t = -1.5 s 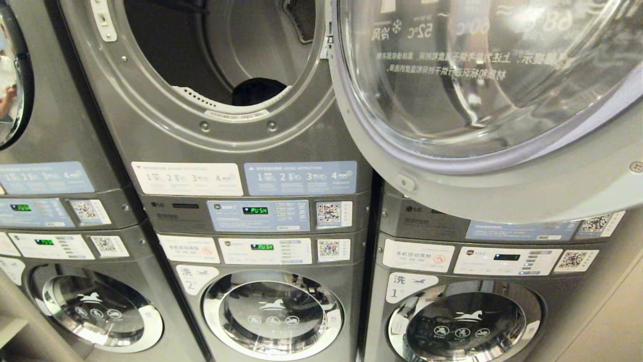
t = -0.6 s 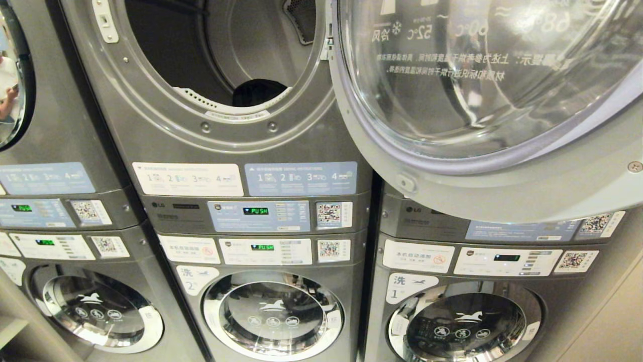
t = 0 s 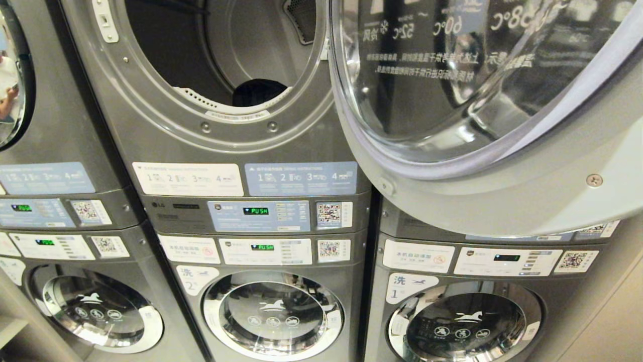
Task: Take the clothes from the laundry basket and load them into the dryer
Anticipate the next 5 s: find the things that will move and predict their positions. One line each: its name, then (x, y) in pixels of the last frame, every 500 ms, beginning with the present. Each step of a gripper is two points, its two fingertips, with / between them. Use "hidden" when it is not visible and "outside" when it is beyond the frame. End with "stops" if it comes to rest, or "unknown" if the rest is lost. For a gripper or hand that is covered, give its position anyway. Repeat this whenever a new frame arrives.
round glass dryer door: (492, 75) (465, 77) (437, 79) (396, 81) (190, 83) (157, 69) (161, 62) (164, 61) stops
right gripper: outside outside outside (500, 108)/(519, 71) (194, 101)/(196, 75) (44, 83)/(56, 70) (124, 63)/(131, 52) (292, 86)/(296, 77) (447, 130)/(450, 122) (539, 188)/(544, 180) outside

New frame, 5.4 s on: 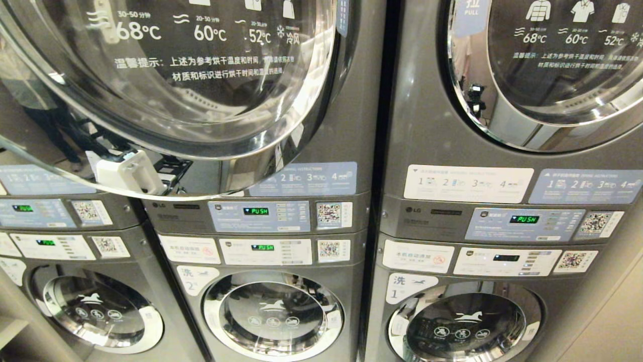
round glass dryer door: (169, 60) (169, 60) (168, 63) (160, 72) (141, 90) (143, 90) (143, 90) (143, 90) (144, 88) (151, 77) (159, 65)

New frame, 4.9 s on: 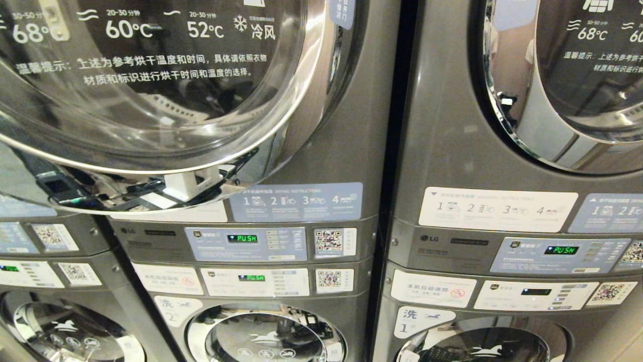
round glass dryer door: (157, 68) (166, 58) (177, 50) (188, 46) (193, 45) (197, 45) stops
left gripper: outside outside outside outside (16, 2)/(22, 8) (14, 2)/(20, 8) (14, 2)/(20, 8) (14, 2)/(20, 8) (17, 2)/(23, 7) (25, 1)/(31, 6) (32, 1)/(38, 6)

